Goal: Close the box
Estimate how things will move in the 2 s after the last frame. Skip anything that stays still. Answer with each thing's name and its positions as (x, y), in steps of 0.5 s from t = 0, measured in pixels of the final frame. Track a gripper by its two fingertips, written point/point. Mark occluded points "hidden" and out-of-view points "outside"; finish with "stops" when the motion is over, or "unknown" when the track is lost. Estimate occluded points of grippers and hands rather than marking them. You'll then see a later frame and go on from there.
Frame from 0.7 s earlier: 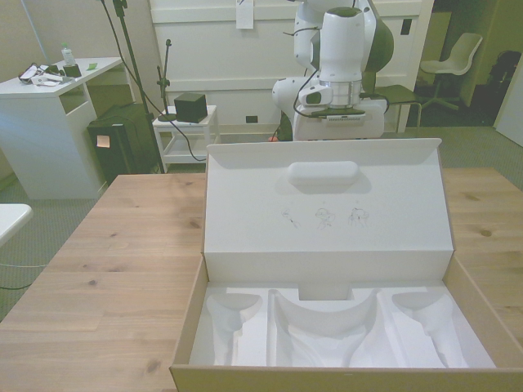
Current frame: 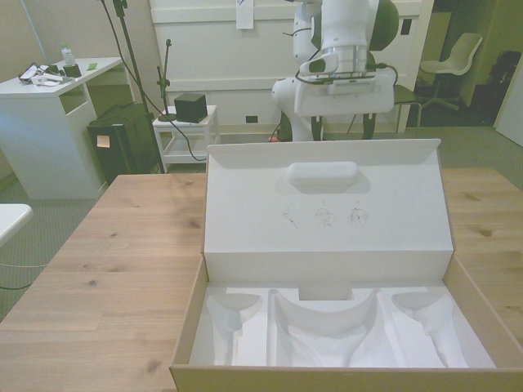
cardboard box with hinged lid: (337, 275) (338, 271) (341, 273) (346, 298) (347, 326)
gripper: (324, 159)/(359, 157) (342, 161)/(388, 159) (308, 174)/(363, 174) (323, 190)/(378, 189) (347, 184)/(389, 183)

